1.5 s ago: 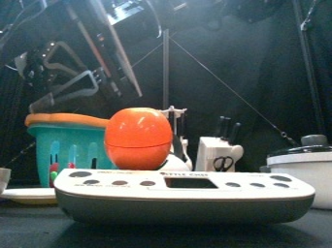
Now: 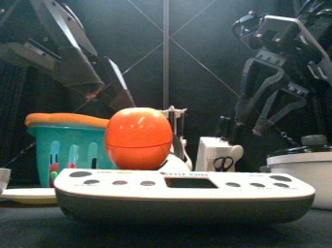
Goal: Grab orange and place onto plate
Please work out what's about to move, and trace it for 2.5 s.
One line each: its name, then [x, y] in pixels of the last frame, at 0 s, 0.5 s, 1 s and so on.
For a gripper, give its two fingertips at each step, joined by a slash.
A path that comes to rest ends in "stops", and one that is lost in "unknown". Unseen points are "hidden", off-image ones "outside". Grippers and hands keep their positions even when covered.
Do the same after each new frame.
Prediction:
orange toy fruit: [139, 139] [139, 139] [142, 140] [139, 135] [105, 129] [71, 155]
left gripper: [94, 97]/[132, 113] [123, 129]/[141, 119] [145, 145]/[148, 123] [145, 138]/[144, 117] [107, 129]/[112, 114] [70, 156]/[84, 138]
right gripper: [239, 123]/[256, 134] [239, 124]/[257, 134] [240, 127]/[258, 137] [242, 130]/[259, 139] [245, 136]/[263, 145] [247, 140]/[264, 148]

